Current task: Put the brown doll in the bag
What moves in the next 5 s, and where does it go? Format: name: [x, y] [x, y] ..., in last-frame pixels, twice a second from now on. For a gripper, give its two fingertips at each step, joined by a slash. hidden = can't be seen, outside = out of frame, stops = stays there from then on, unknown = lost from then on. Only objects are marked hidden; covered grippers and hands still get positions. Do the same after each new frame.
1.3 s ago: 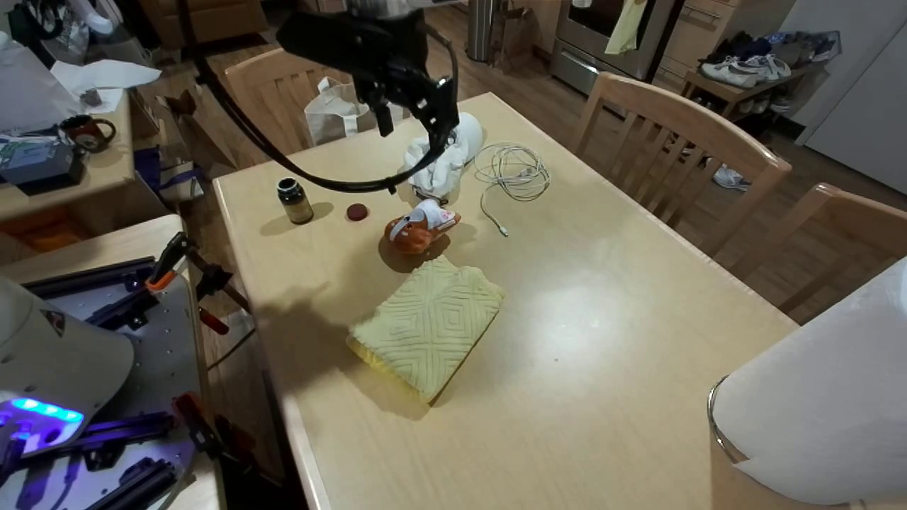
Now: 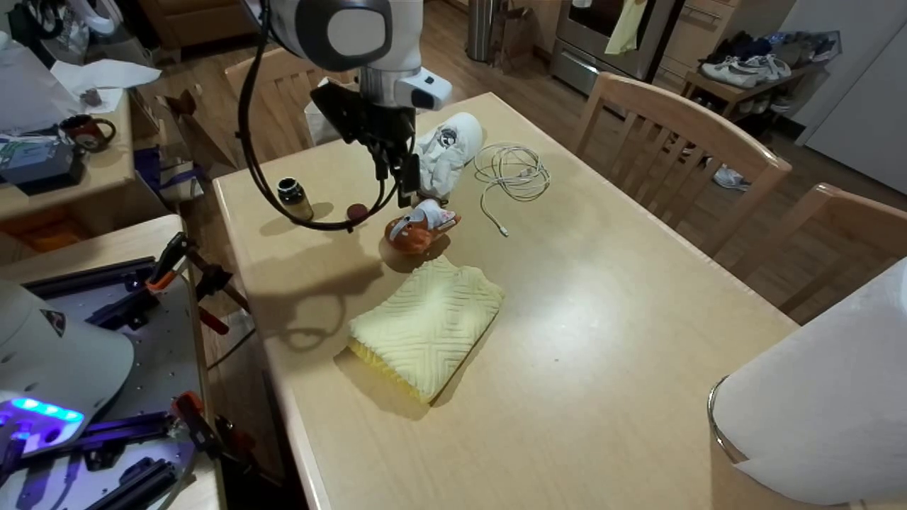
brown plush doll with white shirt: [421, 229] [421, 229] [421, 231] [421, 233] [409, 193] [393, 143] [376, 95] [354, 62] [344, 17] [322, 5] [323, 7]
black robot gripper: [405, 205]/[383, 180] [422, 220]/[400, 198] [428, 233]/[410, 214] [419, 242]/[407, 227] [404, 203]/[394, 189] [388, 152]/[377, 139] [370, 104]/[359, 91] [347, 67]/[337, 56] [338, 19]/[328, 11] [316, 7]/[306, 3] [318, 8]/[307, 5]

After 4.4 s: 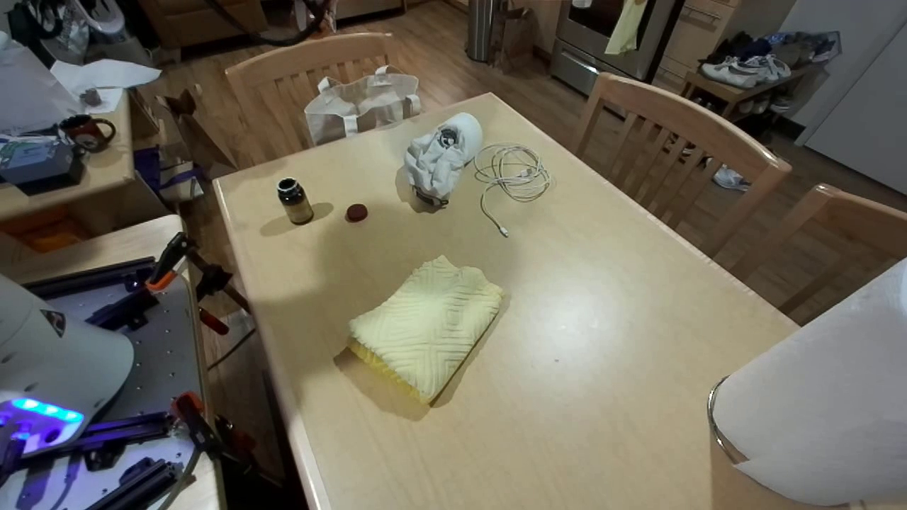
brown plush doll with white shirt: [322, 4] [322, 6] [323, 8] [321, 18] [319, 29] [322, 47] [334, 75] [343, 91] [346, 95] [349, 99] [350, 102]
black robot gripper: [316, 7]/[306, 3] [317, 8]/[307, 5] [319, 8]/[307, 7] [320, 18]/[308, 18] [321, 29]/[309, 31] [326, 47]/[313, 50] [338, 73]/[325, 77] [347, 88]/[334, 92] [351, 93]/[338, 97] [356, 96]/[341, 101] [367, 84]/[339, 97]

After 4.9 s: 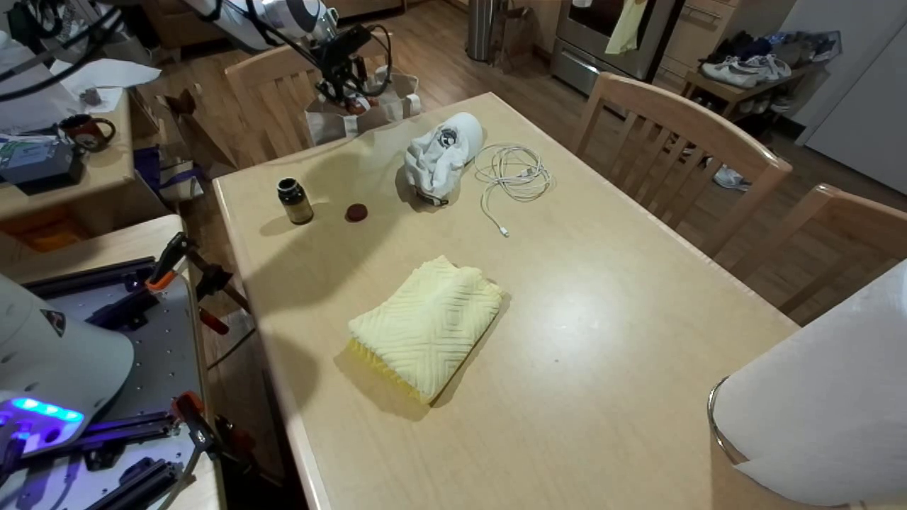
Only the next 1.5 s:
black robot gripper: [364, 93]/[337, 105] [374, 58]/[343, 76] [384, 17]/[350, 38] outside

